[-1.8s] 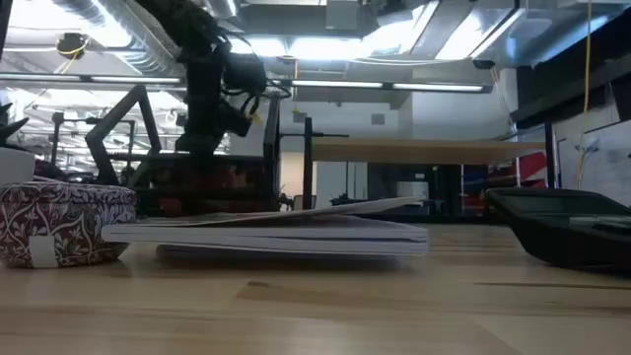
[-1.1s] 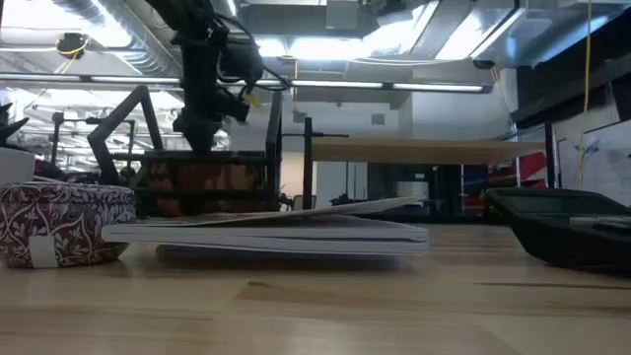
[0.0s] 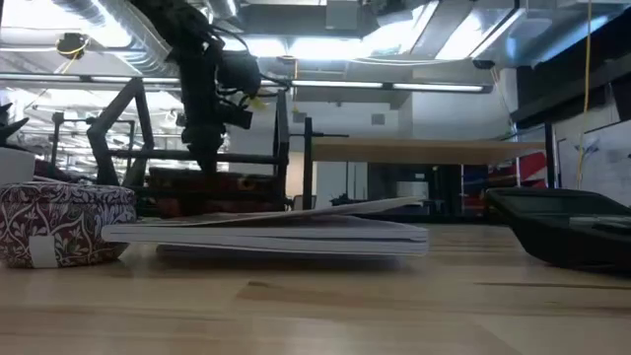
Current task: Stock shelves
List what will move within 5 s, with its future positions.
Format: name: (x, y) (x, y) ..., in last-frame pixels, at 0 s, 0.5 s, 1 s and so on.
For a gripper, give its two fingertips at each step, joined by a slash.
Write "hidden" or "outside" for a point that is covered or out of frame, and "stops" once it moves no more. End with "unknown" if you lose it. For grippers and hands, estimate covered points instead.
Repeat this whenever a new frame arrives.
book with red illustrated cover: (211, 193) (212, 182) (216, 141) (228, 71) (278, 24) (300, 95) (265, 150) (251, 161) (250, 186) (250, 211) (249, 216)
white-edged paperback book: (268, 226) (268, 226) (268, 226) (268, 226) (268, 226) (268, 230) (257, 231) stops
white-edged paperback book: (265, 241) (265, 241) (265, 241) (265, 241) (265, 241) (265, 244) (251, 245) (246, 243) stops
maroon floral fabric case: (64, 224) (64, 224) (64, 224) (64, 224) (64, 224) (64, 224) (57, 224) (53, 224) (50, 224) stops
left gripper: (209, 179)/(212, 177) (208, 161)/(210, 159) (213, 104)/(215, 102) (214, 42)/(216, 40) outside (261, 81)/(245, 99) (230, 102)/(218, 119) outside outside outside (223, 125)/(225, 121)

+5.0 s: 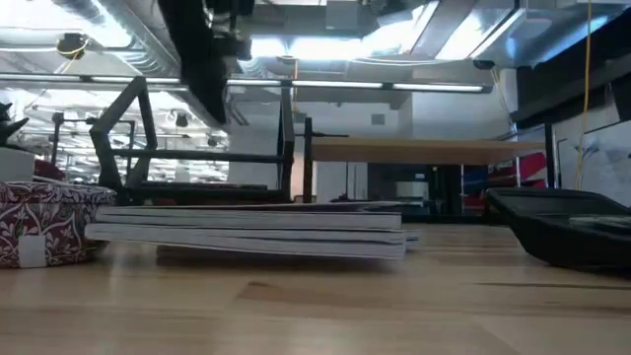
book with red illustrated cover: (204, 202) (203, 201) (202, 200) (202, 199) (202, 202) (202, 200) (202, 200) (204, 193) (220, 165) (216, 110) (244, 77)
left gripper: (223, 125)/(225, 121) (225, 169)/(227, 165) (224, 179)/(226, 175) (220, 174)/(223, 170) (217, 189)/(220, 184) (221, 191)/(223, 186) (220, 193)/(222, 188) (222, 180)/(224, 177) (235, 138)/(236, 135) (229, 77)/(231, 75) (235, 44)/(230, 49)

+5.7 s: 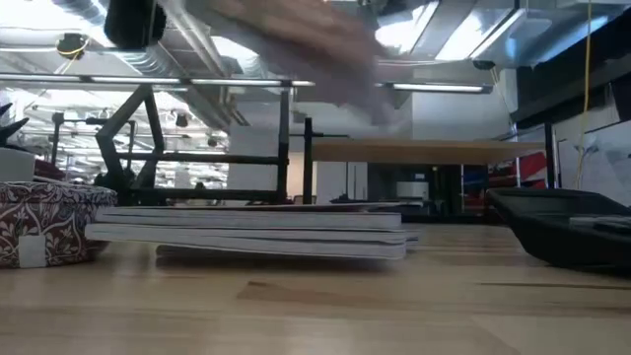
book with red illustrated cover: (281, 35) (262, 122) (248, 192) (258, 196) (268, 199) stops
left gripper: (242, 0)/(229, 15) (233, 90)/(211, 113) (227, 163)/(197, 191) outside outside outside outside outside (225, 3)/(219, 5) outside (168, 7)/(163, 8)

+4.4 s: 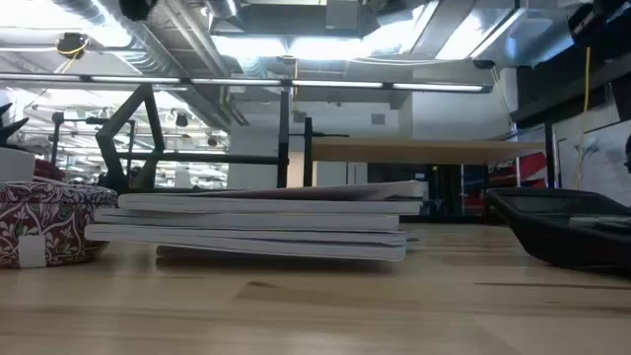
left gripper: outside (168, 7)/(163, 8) (165, 6)/(160, 7) (162, 5)/(157, 7) (150, 17)/(144, 11) (153, 32)/(145, 23) (159, 52)/(151, 42) (165, 78)/(160, 71) stops
right gripper: outside outside outside (530, 0)/(534, 1) (517, 26)/(521, 28) (506, 49)/(510, 51) (495, 73)/(498, 76) (481, 103)/(484, 106) (481, 104)/(484, 106) (497, 84)/(500, 87) (499, 82)/(502, 85)

